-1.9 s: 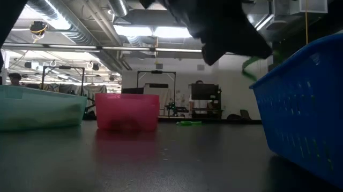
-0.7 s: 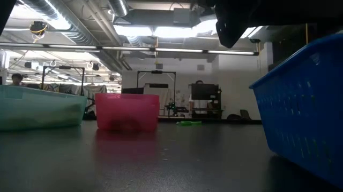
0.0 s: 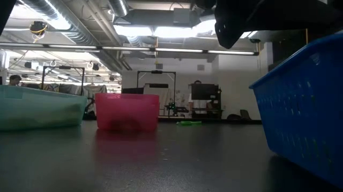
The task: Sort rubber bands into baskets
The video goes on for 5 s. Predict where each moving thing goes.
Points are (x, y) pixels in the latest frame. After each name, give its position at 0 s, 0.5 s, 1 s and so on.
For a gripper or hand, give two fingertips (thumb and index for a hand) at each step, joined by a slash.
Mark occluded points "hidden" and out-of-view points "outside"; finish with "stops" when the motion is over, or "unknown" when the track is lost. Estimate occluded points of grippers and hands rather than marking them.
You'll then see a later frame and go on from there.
black robot gripper: (335, 30)/(339, 26) (329, 33)/(342, 23) (329, 33)/(342, 23) (325, 9)/(339, 4) (293, 19)/(304, 2) (262, 48)/(270, 37) (233, 72)/(240, 66) (208, 90)/(214, 88) (191, 106)/(196, 103) (183, 117)/(188, 113) (184, 119)/(189, 116)

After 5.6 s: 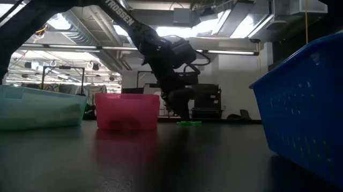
green rubber band: (185, 123) (185, 123) (187, 123) (187, 123) (187, 123) (187, 123) (187, 123) (187, 123) (195, 117) (224, 93) (254, 70)
black robot gripper: (186, 121)/(189, 121) (186, 125)/(189, 123) (187, 126)/(189, 125) (186, 122)/(188, 121) (190, 116)/(192, 115) (184, 119)/(187, 118) (179, 122)/(184, 120) (178, 124)/(183, 123) (184, 118)/(186, 117) (209, 96)/(212, 94) (234, 74)/(237, 71)

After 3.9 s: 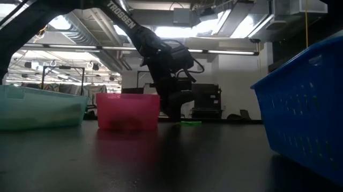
green rubber band: (187, 123) (217, 100) (246, 76) (275, 53) hidden hidden hidden hidden hidden hidden hidden
black robot gripper: (177, 124)/(180, 123) (202, 102)/(205, 100) (227, 80)/(231, 77) (252, 58)/(256, 54) outside (338, 45)/(340, 42) (339, 53)/(341, 49) (337, 54)/(342, 48) (331, 51)/(342, 43) (295, 28)/(309, 12) (265, 45)/(276, 31)

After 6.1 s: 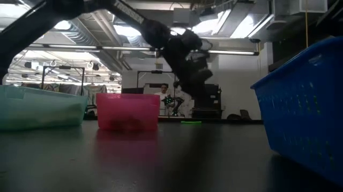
black robot gripper: (204, 107)/(211, 104) (194, 111)/(201, 109) (185, 115)/(191, 113) (181, 121)/(186, 121) (183, 125)/(186, 125) (184, 126)/(186, 125) (184, 126)/(186, 125) (184, 125)/(186, 124) (183, 124)/(186, 123) stops

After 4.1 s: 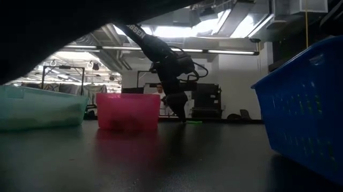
black robot gripper: (183, 124)/(185, 123) (183, 123)/(186, 122) (183, 122)/(187, 121) (183, 119)/(190, 119) (188, 115)/(196, 113) (179, 118)/(185, 117) (176, 119)/(184, 119) (182, 111)/(188, 110) (182, 115)/(187, 114) (182, 121)/(185, 120) (183, 121)/(185, 120)

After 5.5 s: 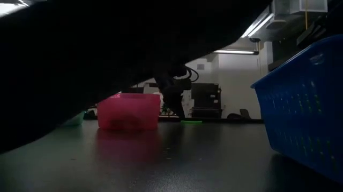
black robot gripper: (182, 121)/(184, 120) (182, 120)/(186, 120) (182, 120)/(188, 119) (183, 120)/(190, 119) (184, 117)/(190, 113) (187, 112)/(190, 111) (182, 118)/(186, 117) (179, 121)/(185, 120) (181, 121)/(185, 120) (182, 121)/(186, 120) (180, 121)/(183, 120)
human hand: outside outside outside outside outside outside outside (99, 22)/(27, 13) (91, 33)/(15, 29) (83, 47)/(6, 45) (55, 68)/(1, 68)

